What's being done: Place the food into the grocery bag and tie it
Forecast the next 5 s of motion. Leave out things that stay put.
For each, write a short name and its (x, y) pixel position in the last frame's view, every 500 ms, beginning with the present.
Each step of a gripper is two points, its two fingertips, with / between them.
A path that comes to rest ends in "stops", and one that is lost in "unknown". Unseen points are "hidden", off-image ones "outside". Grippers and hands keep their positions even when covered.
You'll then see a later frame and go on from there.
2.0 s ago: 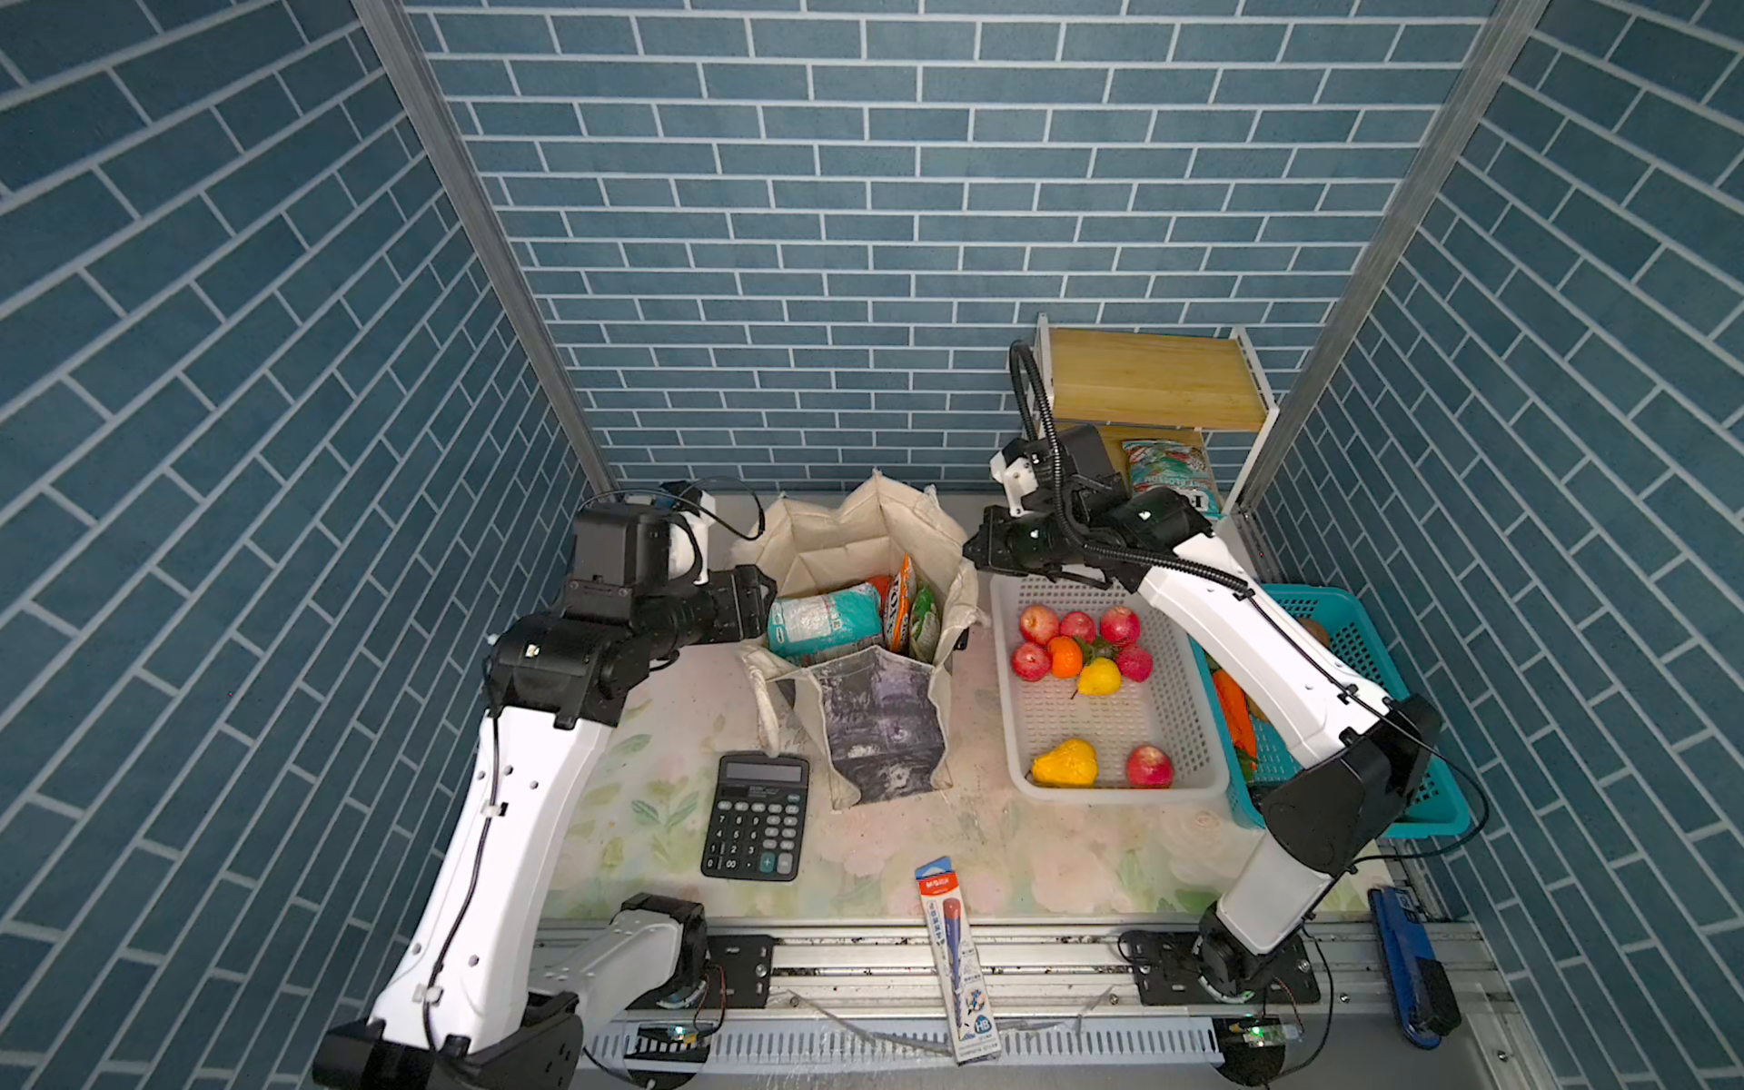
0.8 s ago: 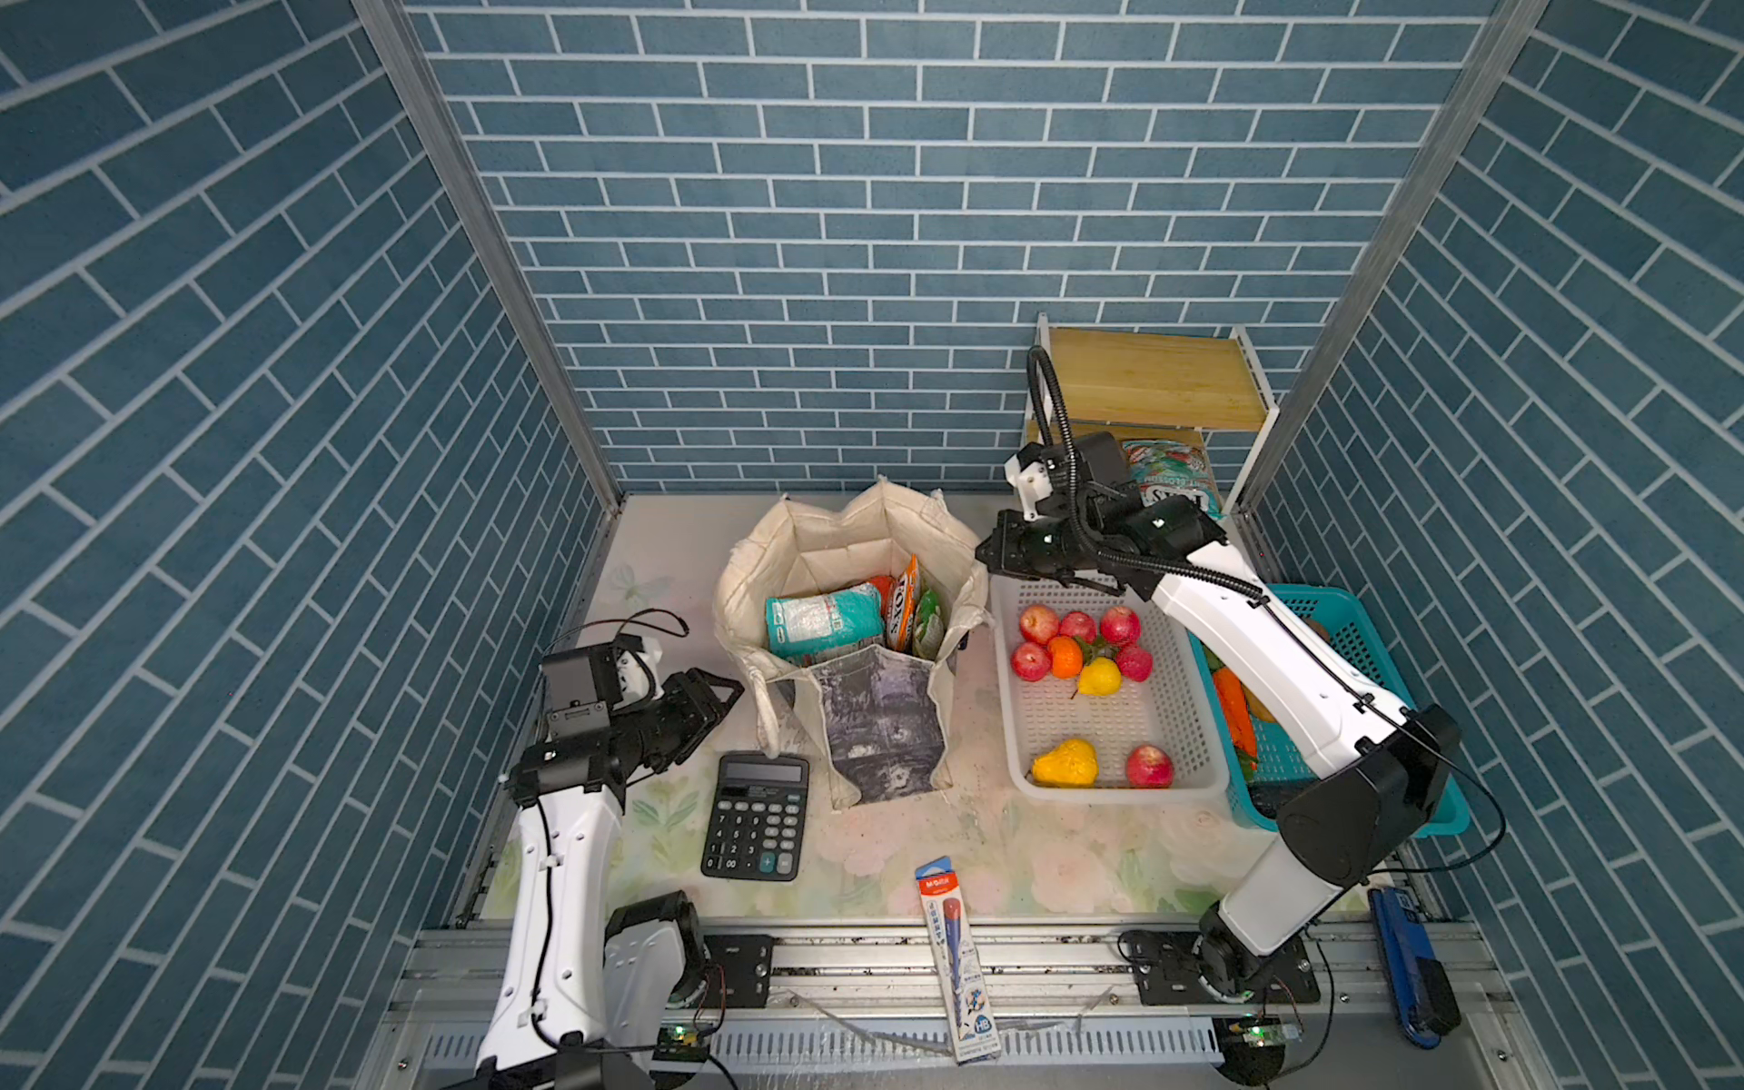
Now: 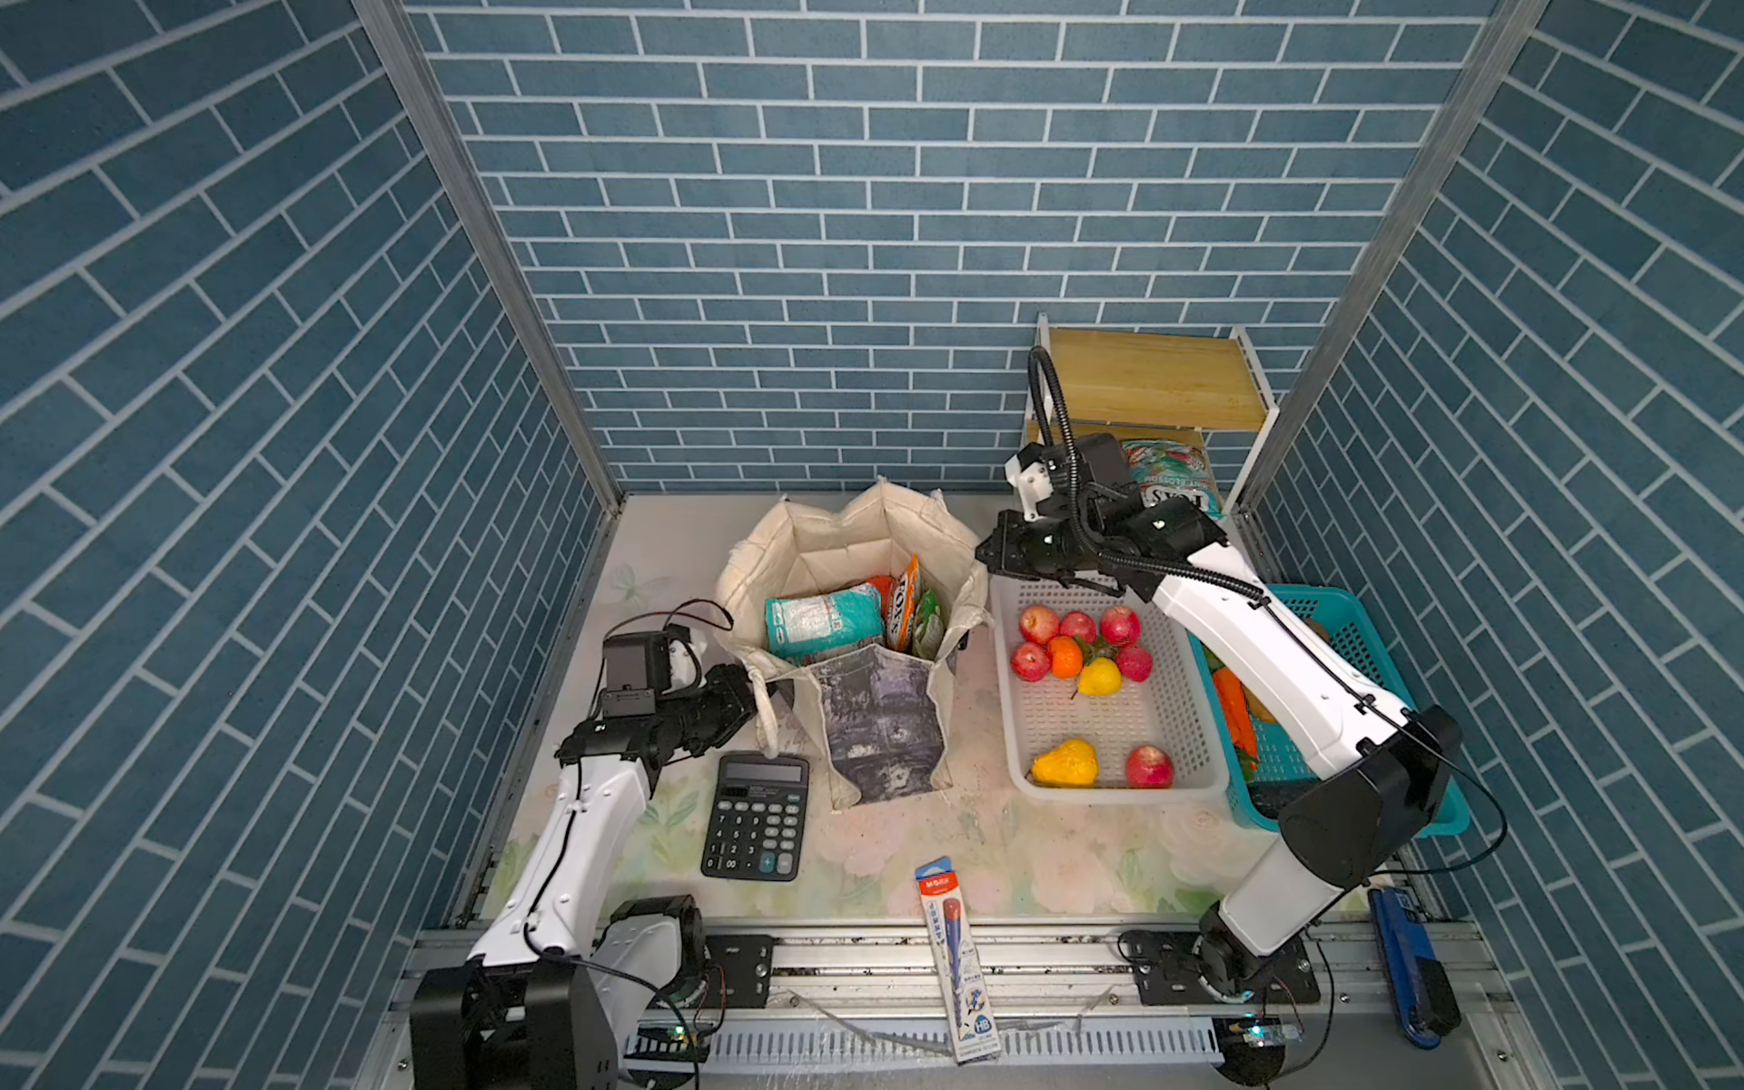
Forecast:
left gripper: (755, 684)/(755, 700) (751, 686)/(751, 700) (698, 638)/(698, 654) (690, 612)/(690, 626) (655, 605)/(655, 616) (638, 605)/(638, 615) stops
right gripper: (976, 548)/(976, 556) (976, 548)/(976, 556) (976, 548)/(976, 556) (1016, 512)/(1016, 520) (1057, 565)/(1060, 577) (1022, 589)/(1033, 620) (1014, 593)/(1012, 627) (1013, 601)/(1014, 630) (1012, 609)/(1017, 633) (1010, 614)/(1014, 636) (1001, 621)/(996, 644)

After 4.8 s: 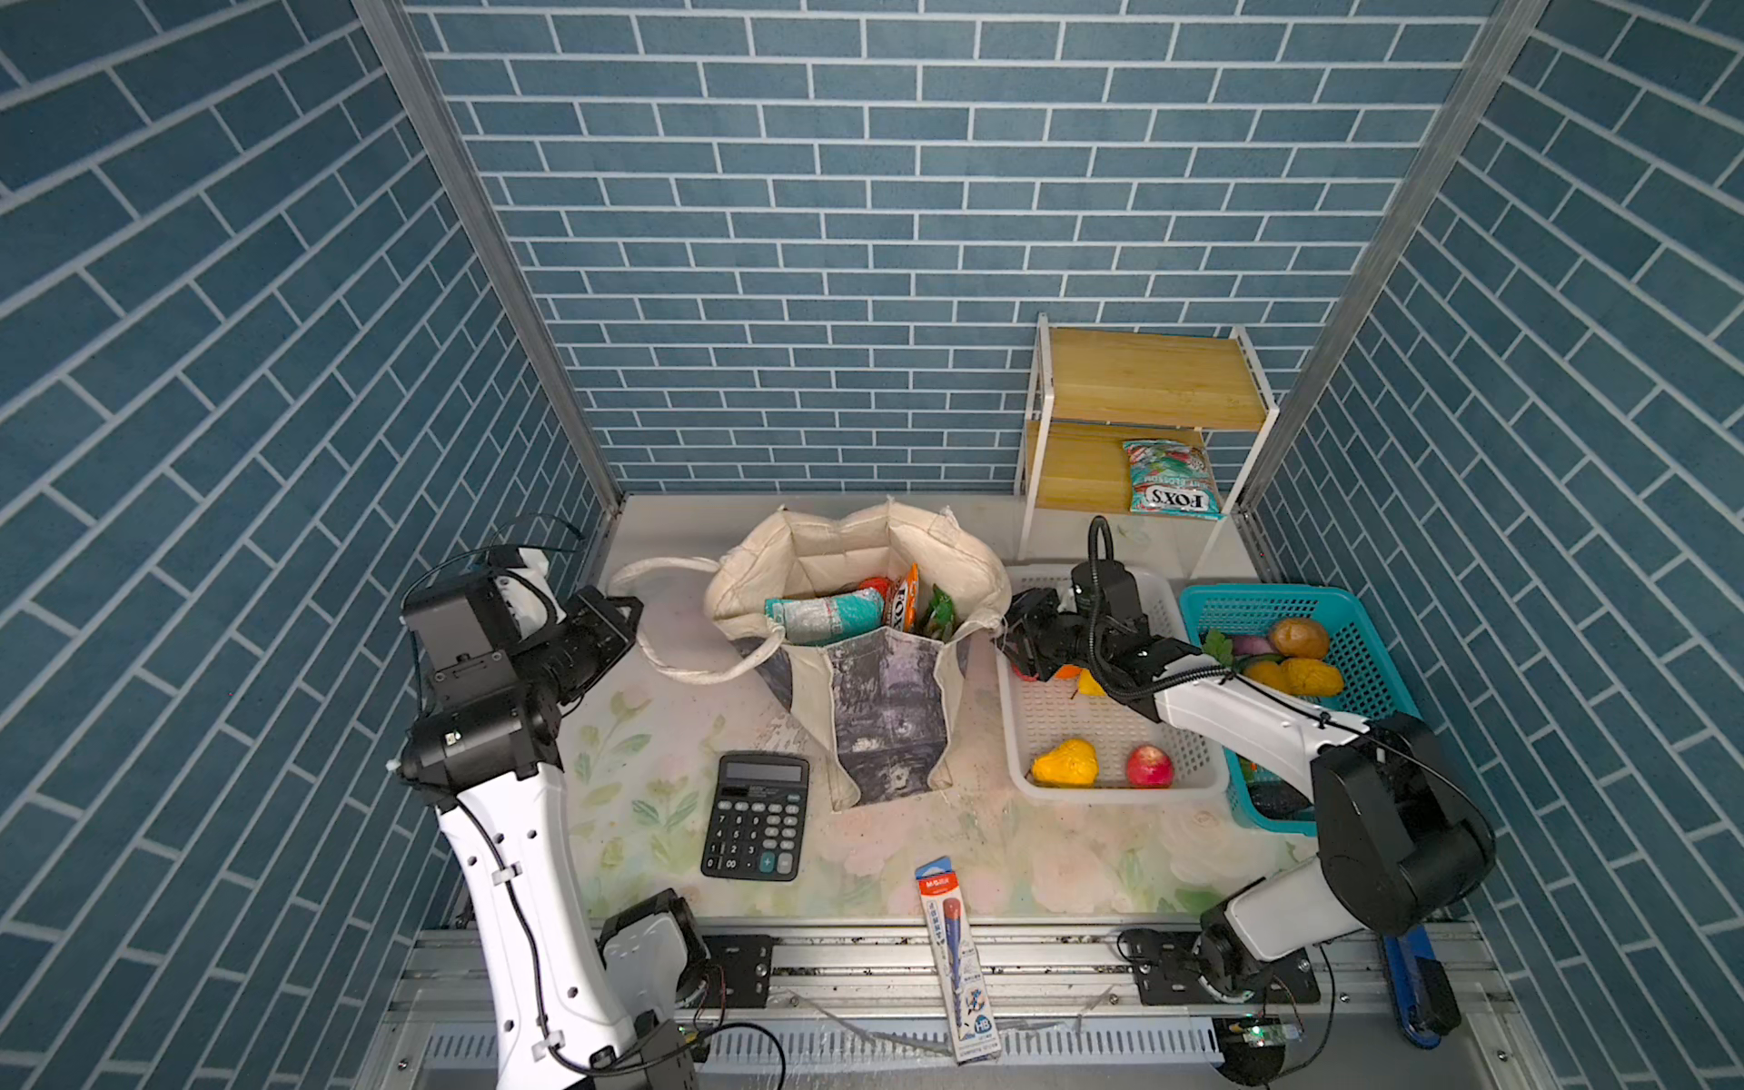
beige canvas tote bag: (861, 638) (861, 638) (858, 635) (859, 635) (862, 638) (867, 638) (869, 638) (880, 642) (889, 645) stops
left gripper: (643, 599)/(643, 608) (643, 599)/(643, 608) (643, 594)/(643, 602) (713, 546)/(713, 554) (756, 540)/(756, 548) (763, 542)/(763, 550) (766, 542)/(766, 550) (816, 505)/(816, 513) (861, 470)/(861, 478) (885, 472)/(885, 480) (892, 494)/(892, 505)
right gripper: (1006, 610)/(997, 640) (995, 638)/(995, 649) (1033, 553)/(1033, 561) (966, 513)/(966, 522) (926, 535)/(926, 543) (912, 514)/(912, 522) (909, 494)/(909, 502) (921, 499)/(921, 507) (915, 519)/(915, 527) (882, 538)/(882, 547) (869, 533)/(869, 542)

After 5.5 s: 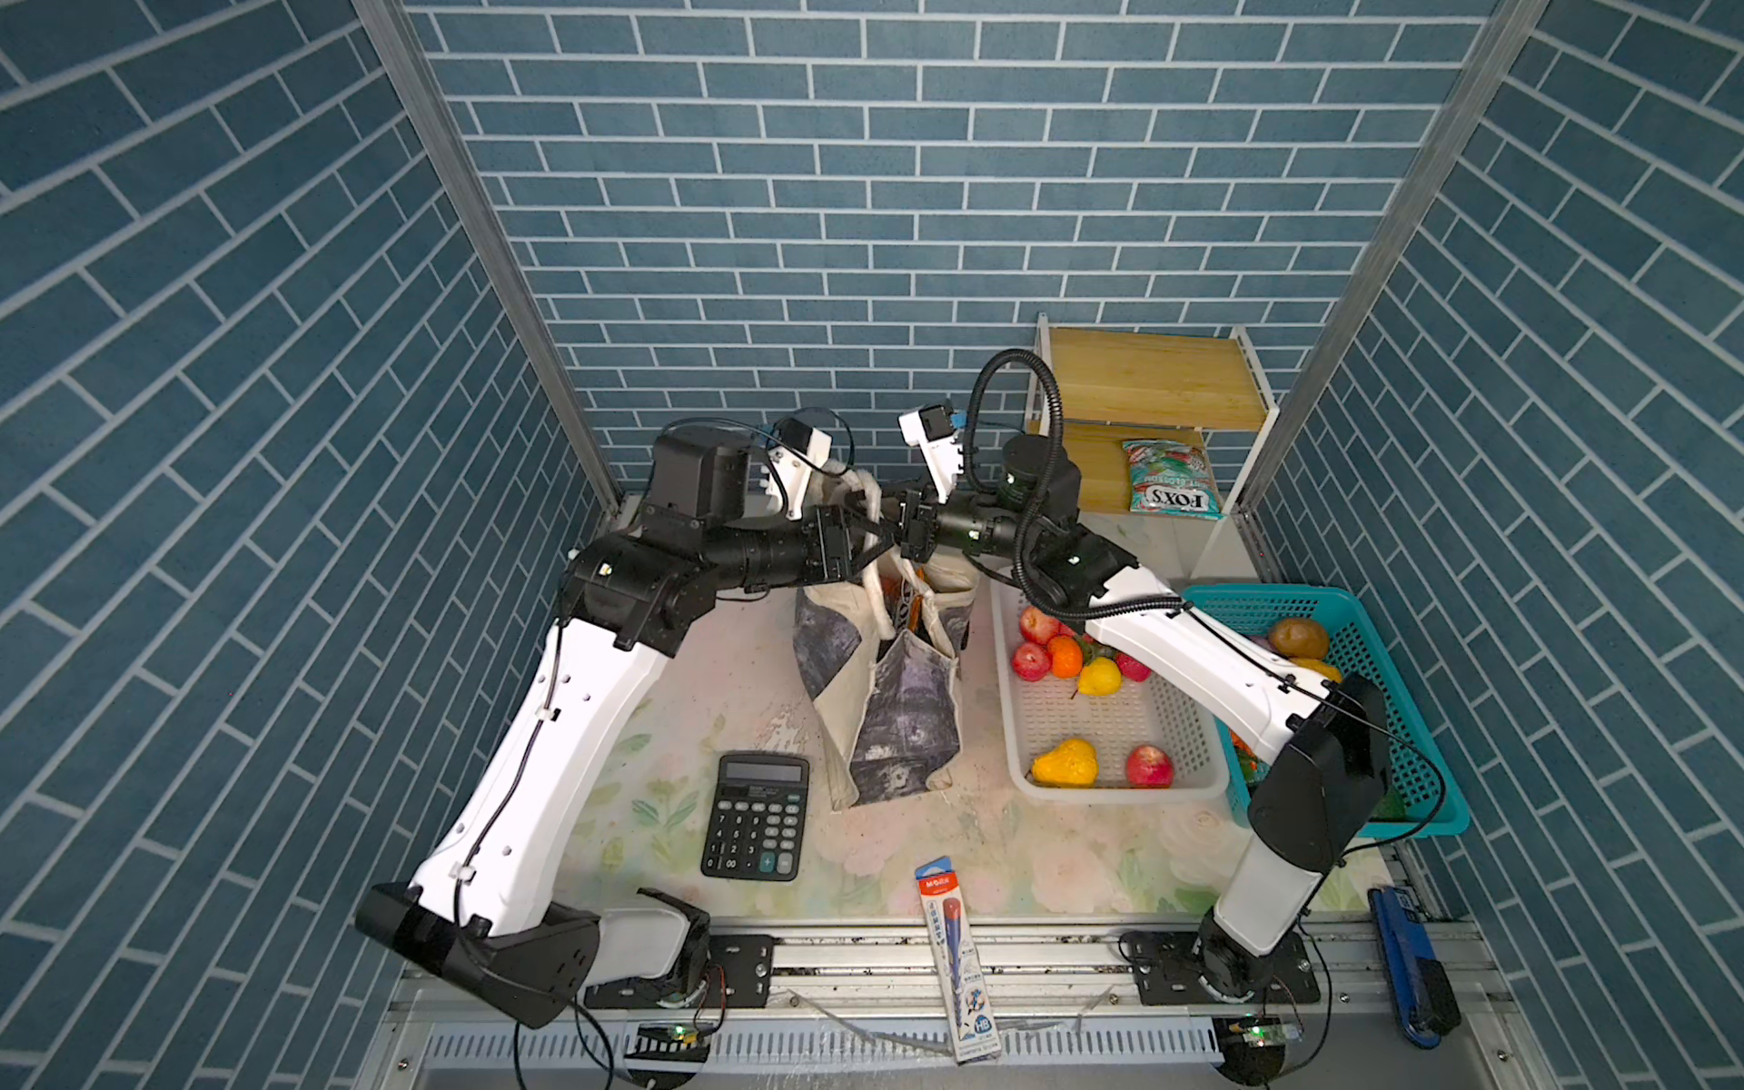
left gripper: (894, 523)/(894, 542) (816, 515)/(853, 528) (845, 485)/(873, 492) (874, 462)/(894, 469) (891, 464)/(899, 473) (896, 475)/(899, 481) (899, 488)/(899, 493) (893, 517)/(893, 522) (893, 536)/(893, 544) (899, 480)/(899, 488) (905, 458)/(905, 466)
right gripper: (861, 518)/(861, 526) (869, 514)/(869, 522) (885, 519)/(885, 527) (888, 520)/(888, 529) (890, 520)/(890, 531) (893, 510)/(887, 536) (931, 505)/(914, 535) (960, 506)/(947, 521) (947, 516)/(943, 524) (954, 512)/(951, 520) (943, 531)/(943, 540)

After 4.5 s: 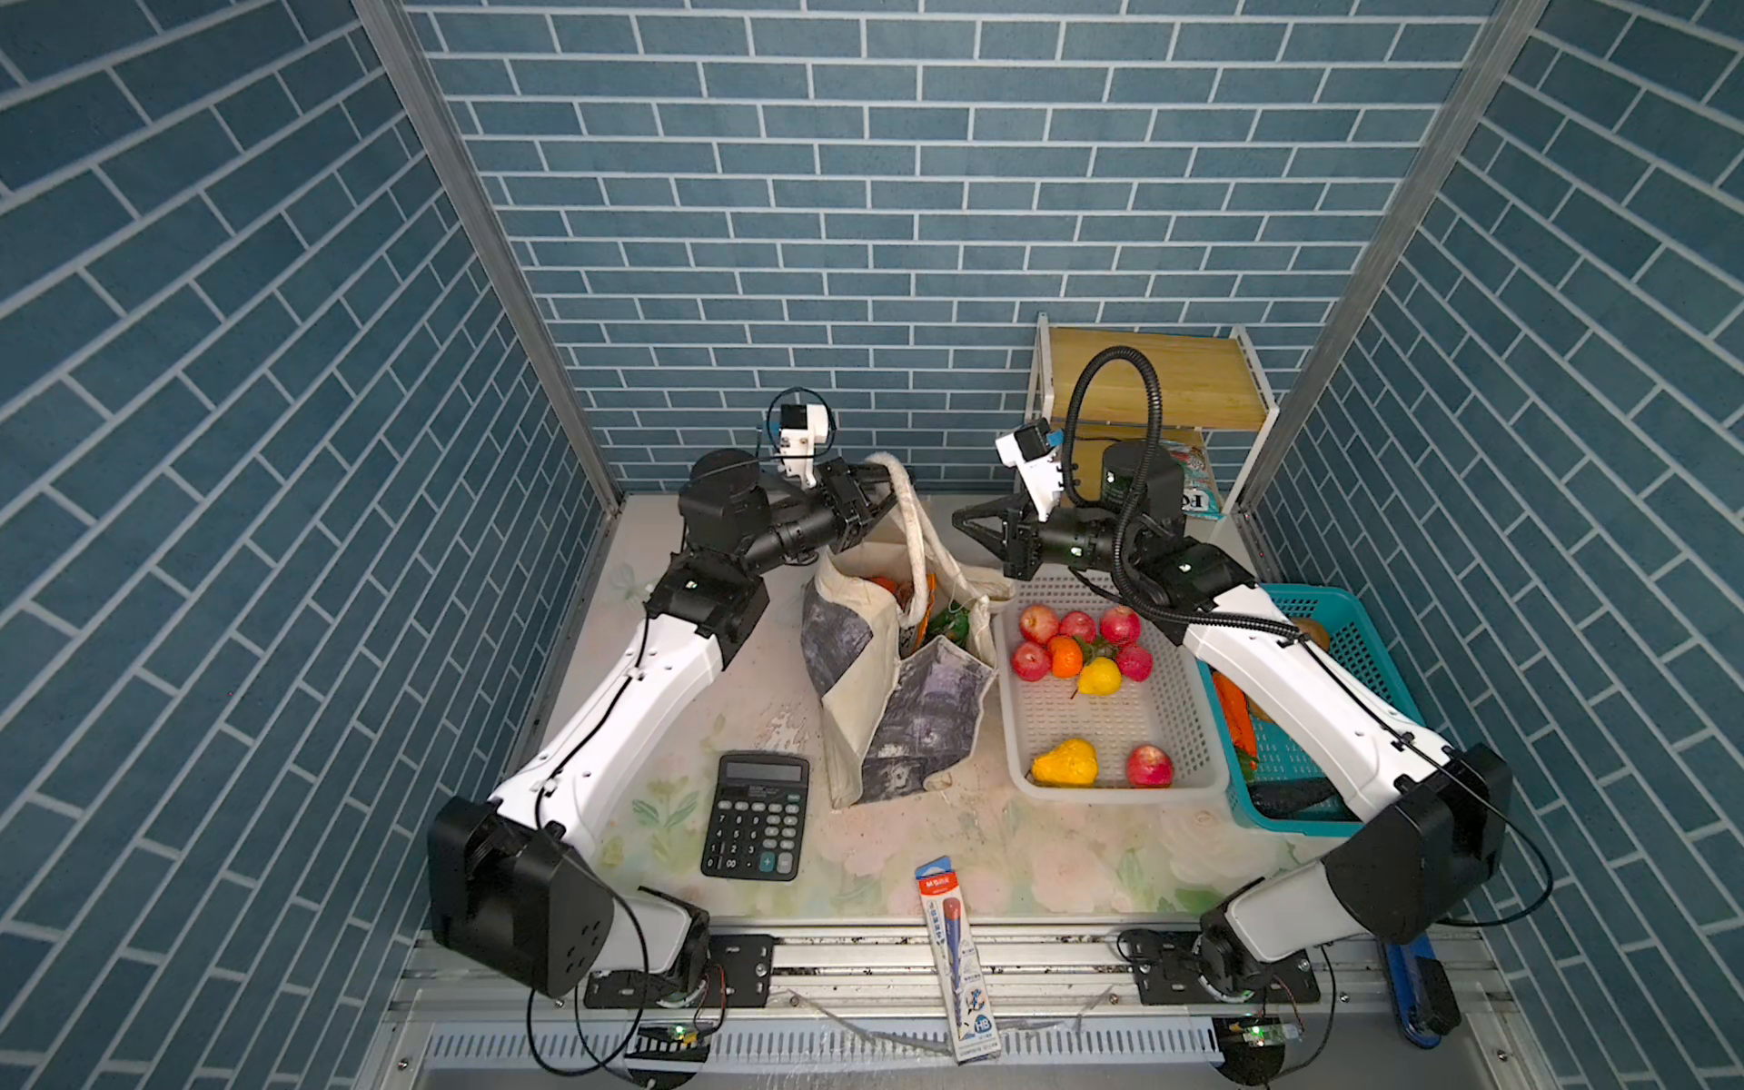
beige canvas tote bag: (894, 654) (897, 649) (891, 649) (885, 646) (877, 640) (868, 652) stops
left gripper: (899, 480)/(899, 488) (905, 458)/(905, 466) (903, 463)/(903, 472) (906, 469)/(906, 477) (913, 474)/(913, 482) (890, 488)/(890, 496) (864, 510)/(864, 518) (850, 524)/(850, 532) (850, 530)/(850, 538) stops
right gripper: (954, 512)/(951, 520) (943, 531)/(943, 540) (926, 530)/(928, 545) (915, 528)/(917, 551) (907, 526)/(910, 556) (889, 542)/(892, 572) (868, 552)/(875, 582) (859, 553)/(868, 583) (858, 558)/(867, 588) (858, 574)/(864, 599) (854, 593)/(859, 617)

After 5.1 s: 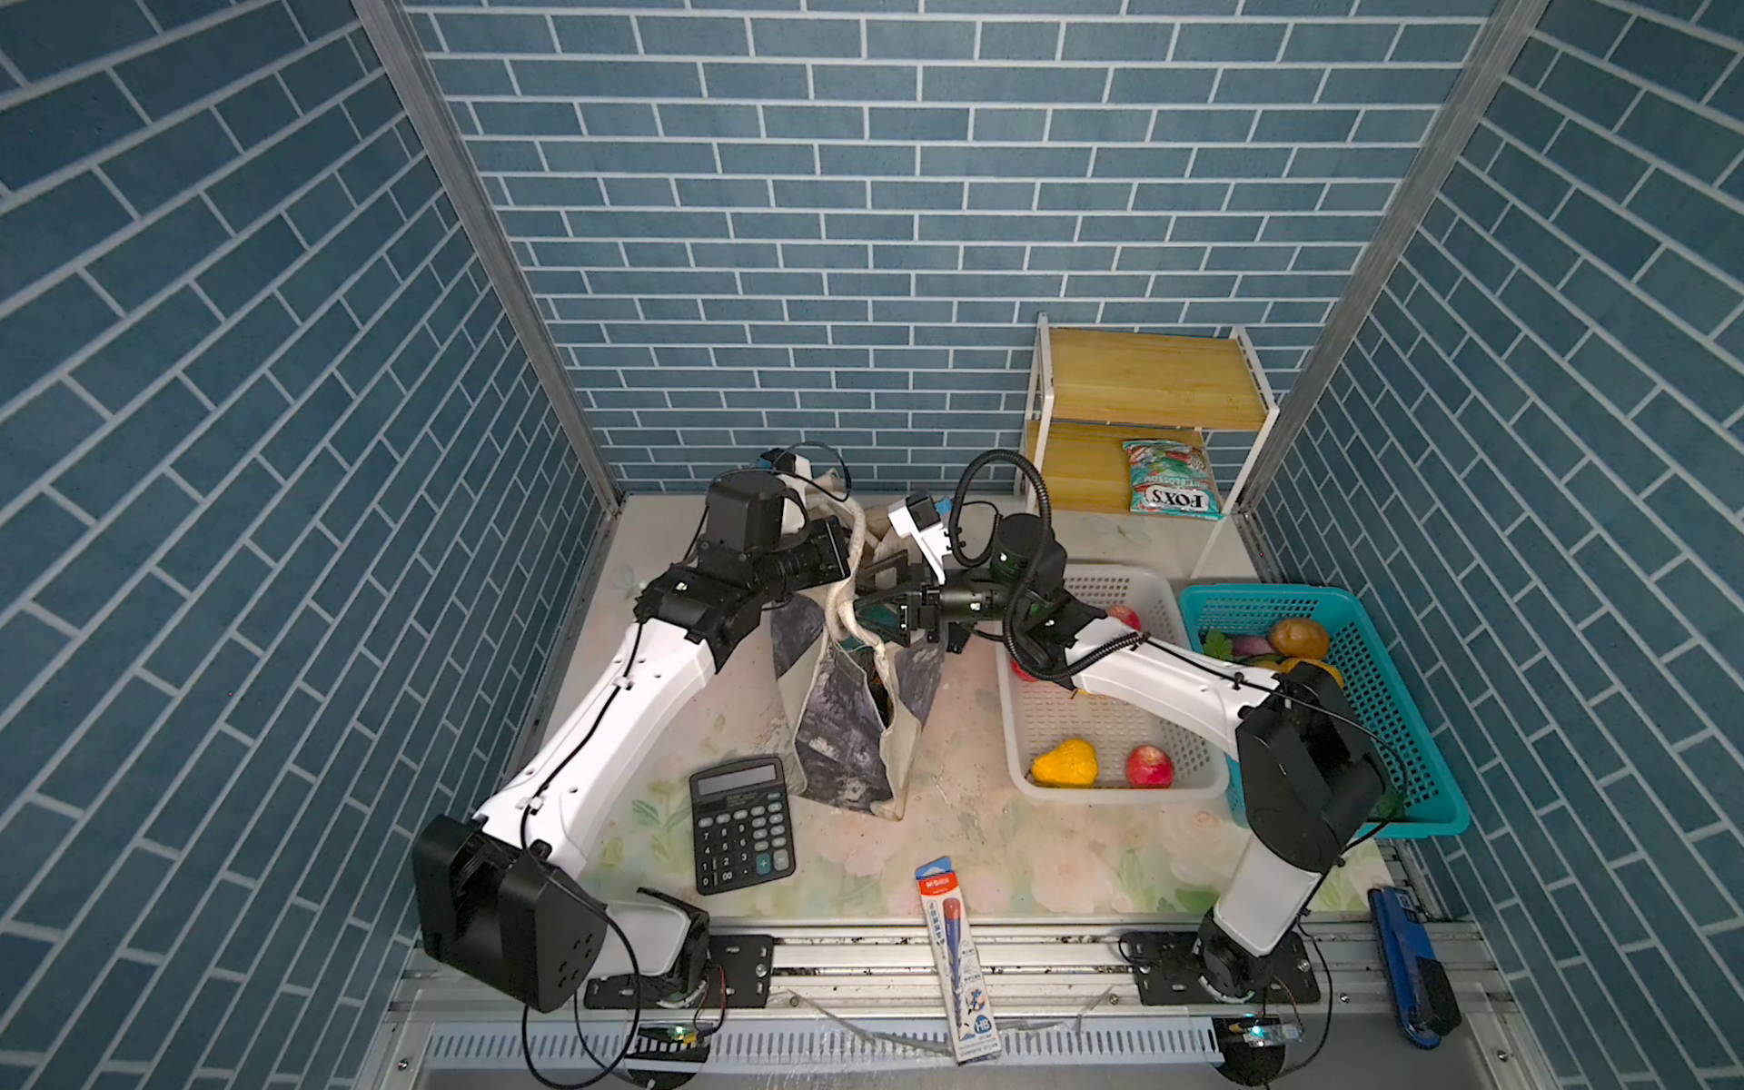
beige canvas tote bag: (856, 654) (856, 654) (853, 654) (853, 654) (857, 654) (862, 654) (866, 654) (878, 658) (893, 665) stops
left gripper: (853, 542)/(853, 550) (847, 545)/(847, 553) (842, 548)/(842, 556) (842, 548)/(842, 556) (844, 558)/(844, 566) (852, 565)/(852, 573) (830, 573)/(830, 582) (797, 589)/(797, 597) (786, 596)/(786, 604) stops
right gripper: (853, 597)/(858, 621) (842, 605)/(847, 629) (826, 621)/(831, 638) (834, 621)/(837, 635) (867, 625)/(869, 635) (894, 625)/(894, 633) (920, 617)/(920, 626) (950, 611)/(950, 620) (978, 596)/(978, 604) (971, 584)/(971, 592) (950, 588)/(950, 597)

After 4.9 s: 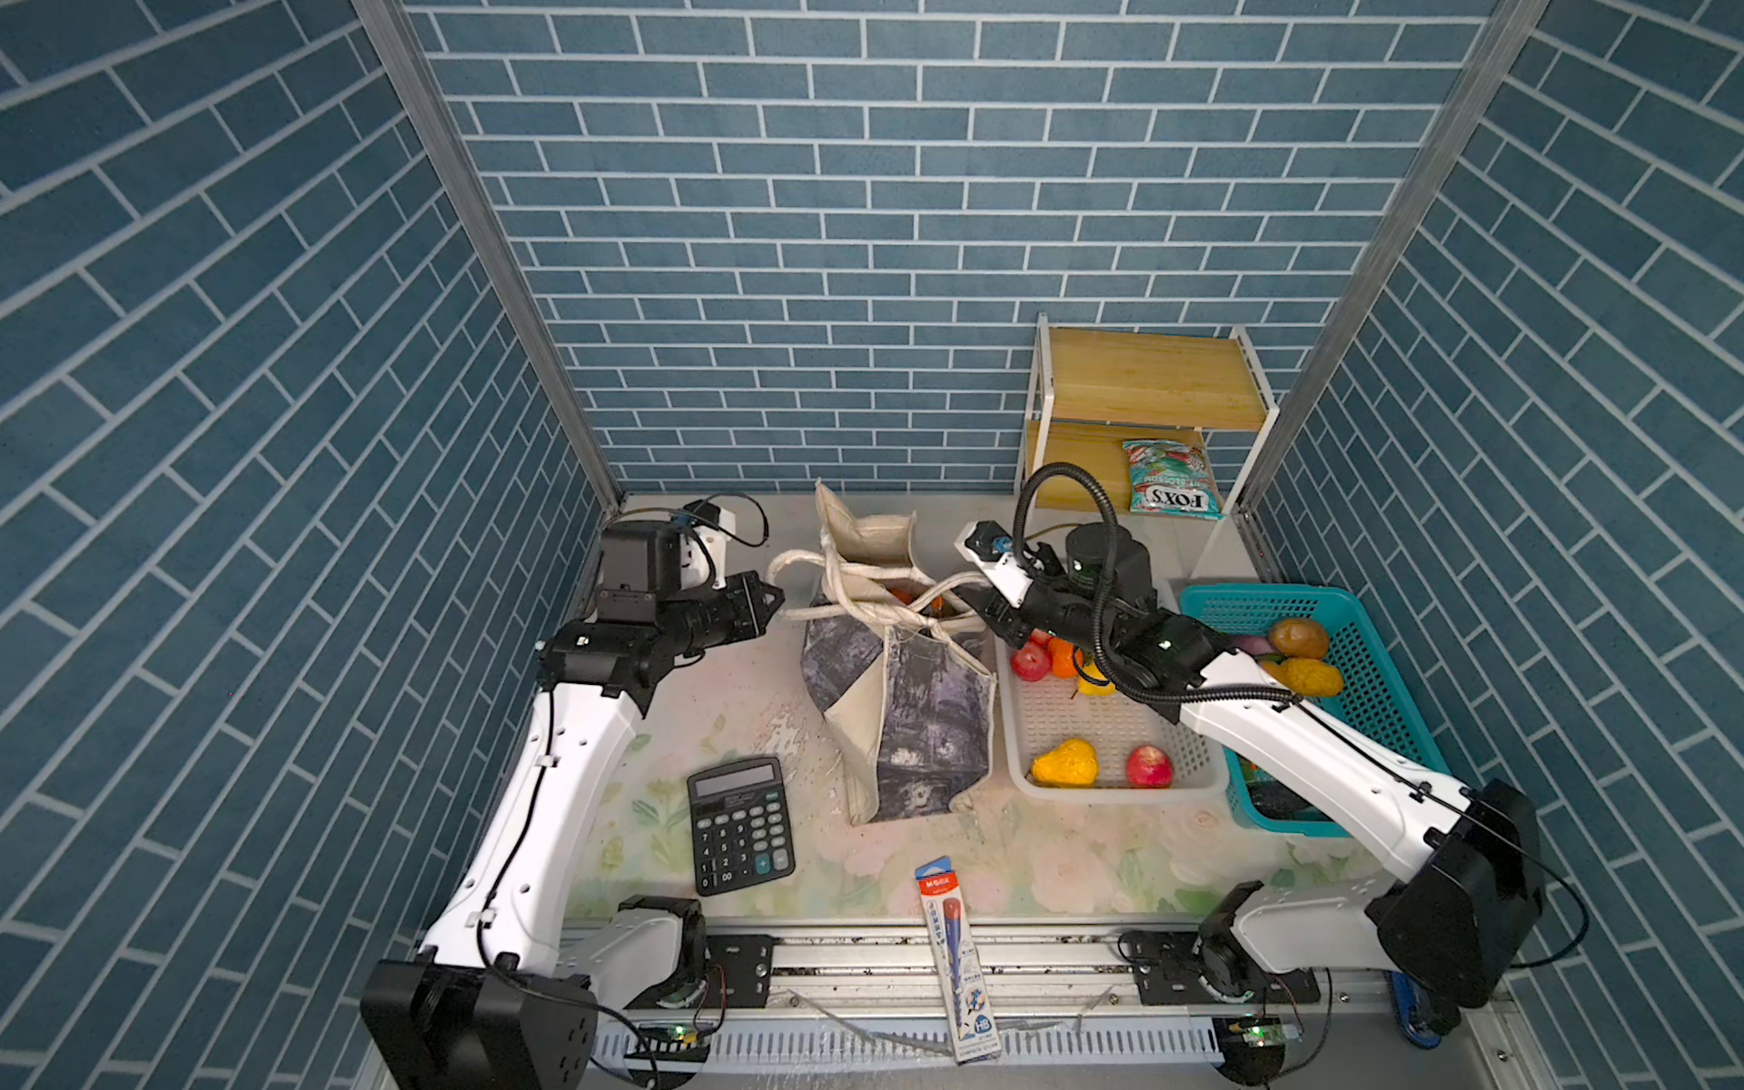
left gripper: (782, 591)/(782, 599) (786, 590)/(786, 598) (790, 589)/(790, 597) (790, 590)/(790, 598) (778, 591)/(778, 599) (740, 596)/(740, 604) (703, 611)/(703, 619) (689, 614)/(689, 623) (725, 567)/(725, 575) (733, 591)/(733, 599) (699, 575)/(735, 588)
right gripper: (956, 586)/(956, 594) (924, 599)/(924, 607) (894, 610)/(894, 619) (948, 576)/(948, 585) (1004, 561)/(1004, 570) (1021, 573)/(1021, 582) (1021, 574)/(1021, 583) (1027, 572)/(1027, 580) (1038, 540)/(1038, 548) (1027, 553)/(1027, 561) (1075, 537)/(1030, 564)

